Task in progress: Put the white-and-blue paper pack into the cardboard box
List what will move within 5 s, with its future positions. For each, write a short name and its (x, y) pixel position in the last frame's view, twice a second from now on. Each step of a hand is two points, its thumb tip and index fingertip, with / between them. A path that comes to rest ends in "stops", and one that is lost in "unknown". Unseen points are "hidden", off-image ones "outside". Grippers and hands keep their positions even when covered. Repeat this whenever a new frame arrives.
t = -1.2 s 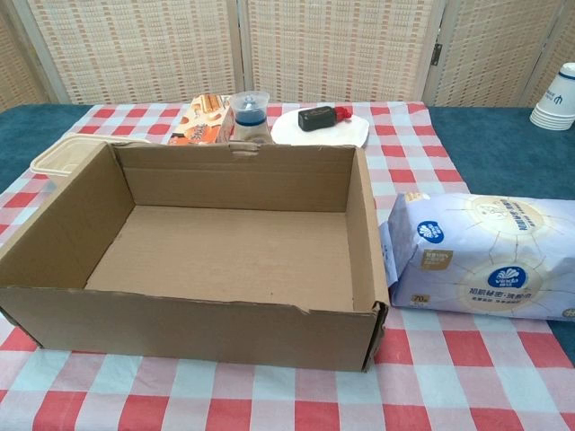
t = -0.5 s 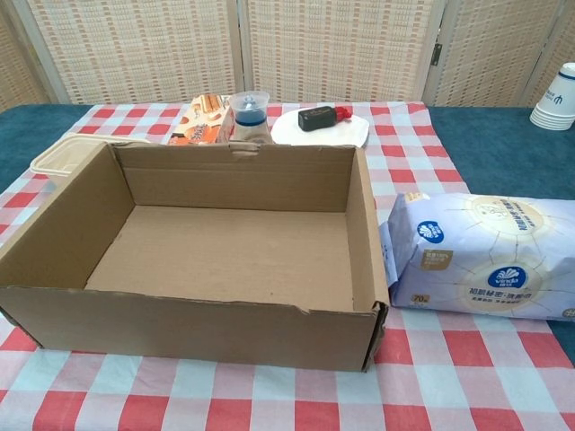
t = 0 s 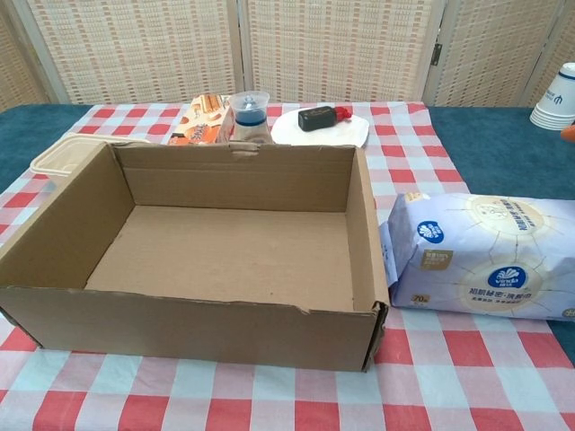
white-and-blue paper pack: (496, 256) (496, 256) (494, 258) (492, 258) (512, 218) (475, 113) (327, 112) (222, 180) (208, 221) (205, 242) (205, 242)
robot hand with orange fingertips: (573, 256)/(562, 134) (521, 276)/(469, 163) (502, 284)/(455, 178) (495, 279)/(463, 198) (526, 244)/(487, 158) (483, 143)/(439, 41) (323, 141)/(277, 41) (224, 204)/(176, 112) (216, 211)/(164, 109) (325, 142)/(282, 38) (482, 79)/(467, 0)

